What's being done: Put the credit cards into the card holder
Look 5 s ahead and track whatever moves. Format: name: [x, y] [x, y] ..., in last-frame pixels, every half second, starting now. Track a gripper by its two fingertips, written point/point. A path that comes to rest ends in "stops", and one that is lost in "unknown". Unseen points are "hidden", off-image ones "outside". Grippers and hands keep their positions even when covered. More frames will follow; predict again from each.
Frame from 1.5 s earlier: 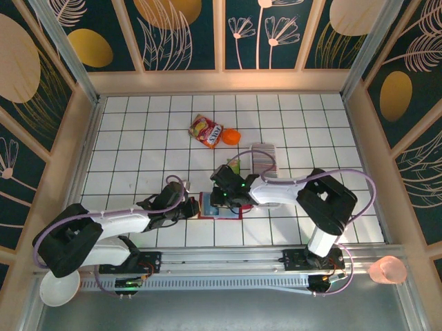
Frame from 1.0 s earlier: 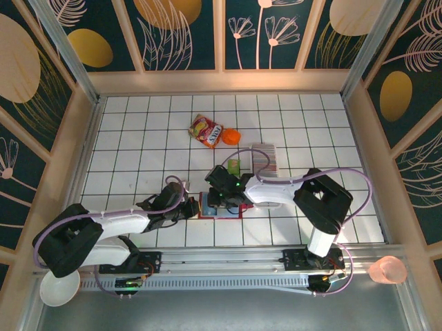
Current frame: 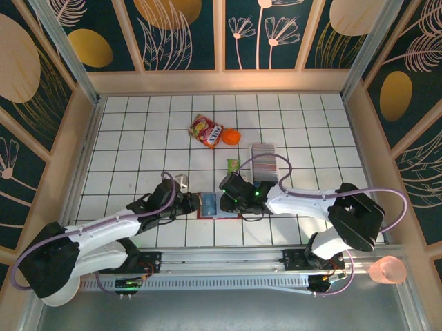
robot's left gripper: [197, 201]/[200, 200] [201, 204]/[203, 204] [202, 206]/[202, 205] [195, 207]/[195, 207] [195, 207]/[195, 207] [181, 196]/[181, 196] [168, 194]/[169, 193] [188, 200]/[195, 197] stops
robot's right gripper: [225, 204]/[232, 205] [224, 208]/[233, 209] [223, 209]/[233, 210] [213, 208]/[223, 209] [203, 205]/[212, 206] [192, 203]/[201, 204] [176, 172]/[183, 171] [248, 157]/[256, 141] [266, 182]/[266, 160] [267, 185]/[266, 164] [265, 185]/[264, 169]

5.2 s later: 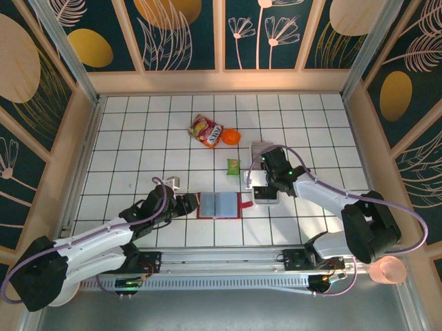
blue credit card: hidden hidden hidden [264, 181] [232, 197] [221, 203] [219, 204] [217, 204] [213, 204] [208, 203] [206, 203]
robot's left gripper: [188, 201]/[197, 199] [189, 202]/[196, 200] [190, 202]/[196, 200] [189, 202]/[196, 200] [192, 205]/[198, 204] [194, 207]/[198, 206] stops
robot's right gripper: [265, 182]/[264, 169] [266, 179]/[266, 172] [268, 178]/[268, 177] [258, 171]/[258, 171] [232, 192]/[232, 192] [224, 202]/[224, 202] [223, 201]/[223, 201] [222, 203]/[222, 203] [219, 204]/[219, 204] [211, 202]/[211, 202] [210, 203]/[210, 203]

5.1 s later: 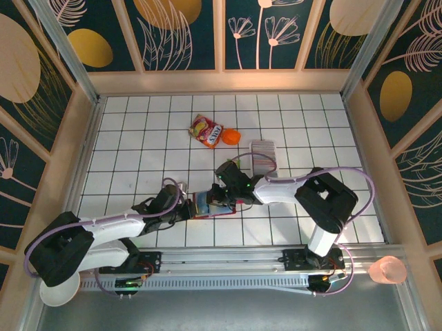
robot's left gripper: [195, 209]/[196, 209] [195, 208]/[196, 208] [193, 207]/[197, 206] [192, 208]/[197, 207] [192, 209]/[194, 209] [193, 209]/[193, 209] [180, 205]/[183, 203] [166, 203]/[176, 199] [176, 202]/[191, 197] [182, 203]/[195, 199] [184, 204]/[195, 202]
robot's right gripper: [208, 202]/[208, 202] [209, 201]/[218, 202] [219, 202]/[227, 203] [217, 207]/[226, 208] [207, 203]/[215, 205] [199, 203]/[207, 205] [184, 195]/[191, 198] [166, 163]/[175, 164] [242, 158]/[258, 134] [270, 183]/[271, 158] [264, 182]/[263, 164]

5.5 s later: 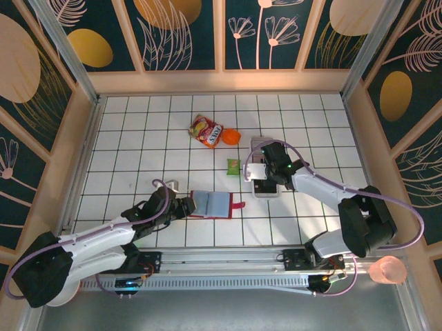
blue credit card: hidden hidden hidden [228, 190] [215, 198] [211, 201] stops
robot's right gripper: [265, 173]/[264, 165] [267, 173]/[267, 172] [252, 168]/[252, 168] [227, 192]/[227, 192] [218, 197]/[218, 197] [214, 199]/[214, 199] [212, 200]/[212, 200] stops

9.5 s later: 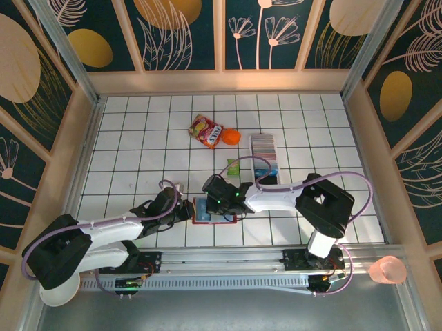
robot's right gripper: [211, 208]/[212, 208] [218, 203]/[223, 203] [223, 212]/[230, 213] [218, 212]/[225, 213] [212, 211]/[223, 213] [208, 210]/[218, 212] [211, 208]/[217, 209] [203, 204]/[211, 206] [212, 207]/[221, 209] [220, 210]/[231, 212] [215, 211]/[225, 214]

